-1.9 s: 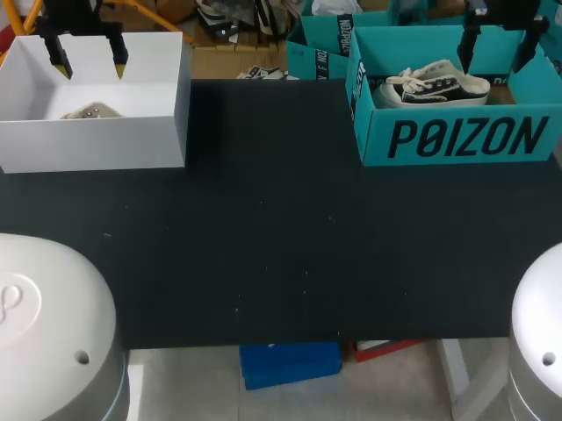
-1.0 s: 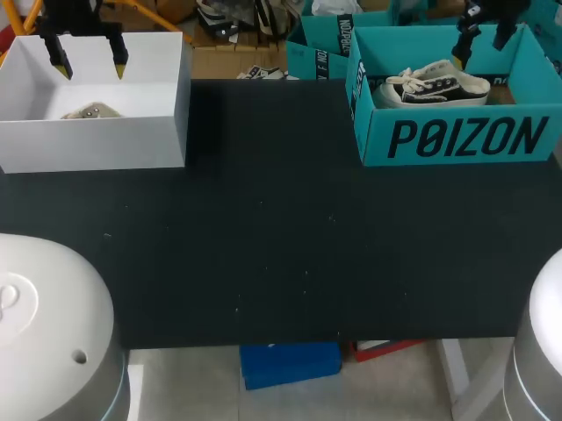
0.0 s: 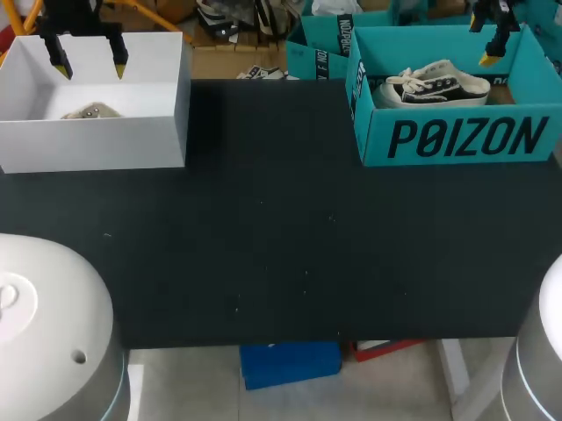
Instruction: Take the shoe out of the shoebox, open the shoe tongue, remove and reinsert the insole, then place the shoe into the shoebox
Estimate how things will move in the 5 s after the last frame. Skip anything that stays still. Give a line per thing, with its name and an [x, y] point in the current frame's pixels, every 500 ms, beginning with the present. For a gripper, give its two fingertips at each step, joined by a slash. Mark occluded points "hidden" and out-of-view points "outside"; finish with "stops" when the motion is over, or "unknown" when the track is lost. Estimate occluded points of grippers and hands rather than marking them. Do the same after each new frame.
robot's right gripper: [483, 64]/[474, 35] [488, 60]/[471, 31] [467, 62]/[455, 34] [461, 73]/[452, 49] [455, 75]/[451, 63] [450, 80]/[446, 69] [448, 87]/[444, 76] [445, 98]/[442, 88] [445, 106]/[442, 96] [441, 109]/[439, 105] [441, 97]/[441, 97]

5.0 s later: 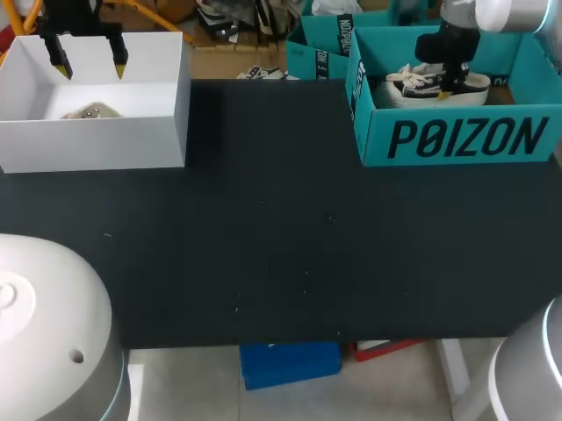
black and white canvas sneaker: [433, 89] [442, 67] [448, 48] [395, 75] [342, 102] [294, 133] [268, 179] [264, 209] [263, 220] stops
robot's right gripper: [441, 97]/[441, 97] [451, 72]/[450, 72] [456, 52]/[456, 51] [449, 40]/[449, 40] [362, 84]/[362, 84] [296, 150]/[296, 149] [267, 198]/[267, 198] [267, 224]/[267, 224] [267, 236]/[268, 231] [266, 224]/[271, 190] [278, 210]/[280, 166]

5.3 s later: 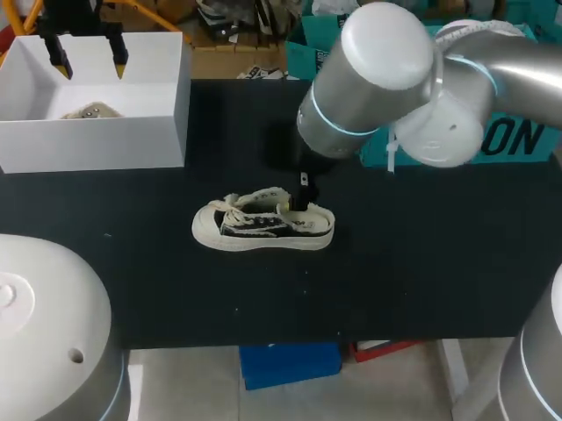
robot's right gripper: [289, 205]/[289, 160] [298, 206]/[297, 161] [299, 206]/[298, 161] [297, 207]/[296, 161] [308, 221]/[309, 176] [322, 225]/[326, 184] [320, 233]/[326, 194] [316, 238]/[321, 200] [312, 242]/[316, 206] [309, 245]/[313, 209] [303, 246]/[307, 211]

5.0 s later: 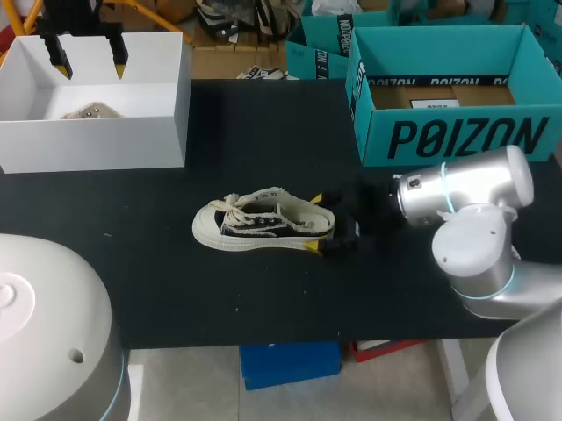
robot's left gripper: [72, 75]/[117, 75] [72, 75]/[117, 75] [74, 79]/[120, 81] [113, 103]/[162, 110] [165, 138]/[214, 149] [171, 137]/[219, 149] [188, 144]/[235, 154] [227, 172]/[272, 186] [250, 191]/[292, 208] [252, 199]/[293, 213] [246, 204]/[283, 216]

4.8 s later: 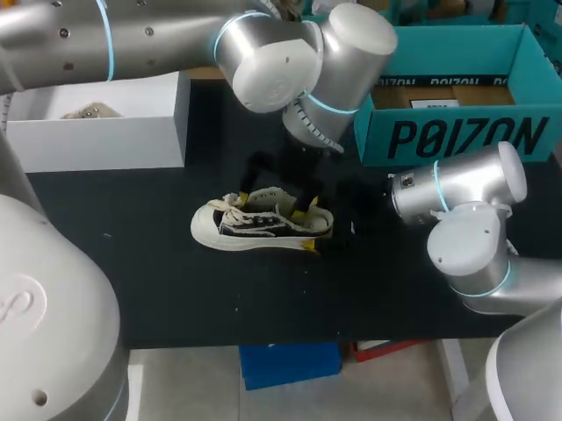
robot's left gripper: [245, 201]/[286, 215] [256, 207]/[275, 214] [263, 202]/[264, 202] [249, 183]/[249, 183] [228, 182]/[229, 182] [215, 187]/[216, 187] [209, 193]/[214, 193] [194, 174]/[233, 180] [219, 155]/[248, 169] [249, 158]/[250, 158] [250, 159]/[250, 159]

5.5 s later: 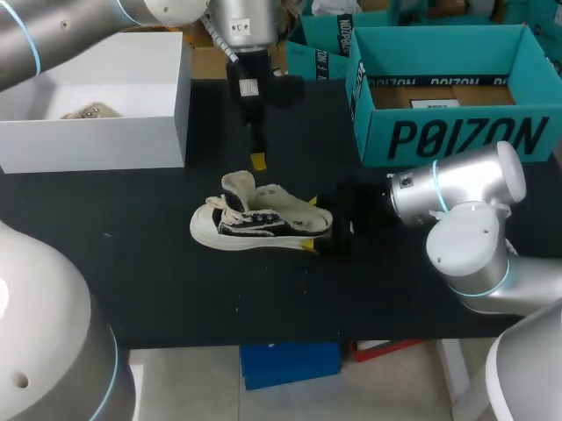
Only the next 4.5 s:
robot's left gripper: [263, 170]/[263, 170] [264, 191]/[264, 191] [263, 192]/[263, 192] [262, 199]/[262, 199] [270, 214]/[270, 214] [272, 225]/[272, 225] [274, 230]/[274, 230] [275, 238]/[275, 238] [275, 240]/[275, 240] [276, 236]/[276, 243]

